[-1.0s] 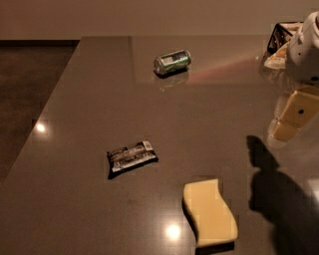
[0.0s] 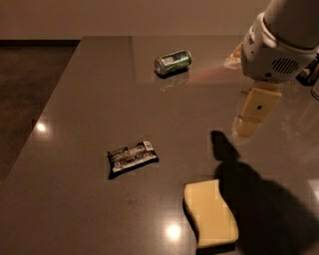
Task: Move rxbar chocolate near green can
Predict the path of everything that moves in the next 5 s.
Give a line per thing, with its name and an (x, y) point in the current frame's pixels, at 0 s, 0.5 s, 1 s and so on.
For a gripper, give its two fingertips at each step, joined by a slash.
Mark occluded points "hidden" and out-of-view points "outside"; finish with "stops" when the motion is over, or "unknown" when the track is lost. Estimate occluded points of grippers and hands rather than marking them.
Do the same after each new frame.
dark chocolate rxbar: (133, 156) (133, 156) (133, 156) (133, 156) (133, 156) (133, 156) (131, 154) (130, 150) (128, 141) (128, 118) (130, 104)
robot gripper with yellow fingers: (240, 140)/(226, 64) (201, 159)/(191, 82) (162, 178)/(155, 100) (133, 189)/(128, 115) (123, 183)/(119, 121) (134, 174)/(125, 128) (140, 165)/(132, 136) (141, 157)/(136, 139) (140, 147)/(137, 130) (139, 125)/(137, 108) (140, 112)/(139, 96)

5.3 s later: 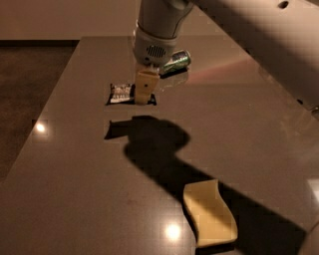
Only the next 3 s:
dark chocolate rxbar: (132, 94) (147, 86) (163, 78) (175, 74) (182, 75) (185, 76) (186, 76)
robot gripper with yellow fingers: (141, 103)/(141, 88) (154, 95)/(155, 80) (167, 87)/(170, 73) (177, 82)/(182, 69) (182, 83)/(188, 70) (185, 84)/(191, 71) (187, 83)/(194, 70)

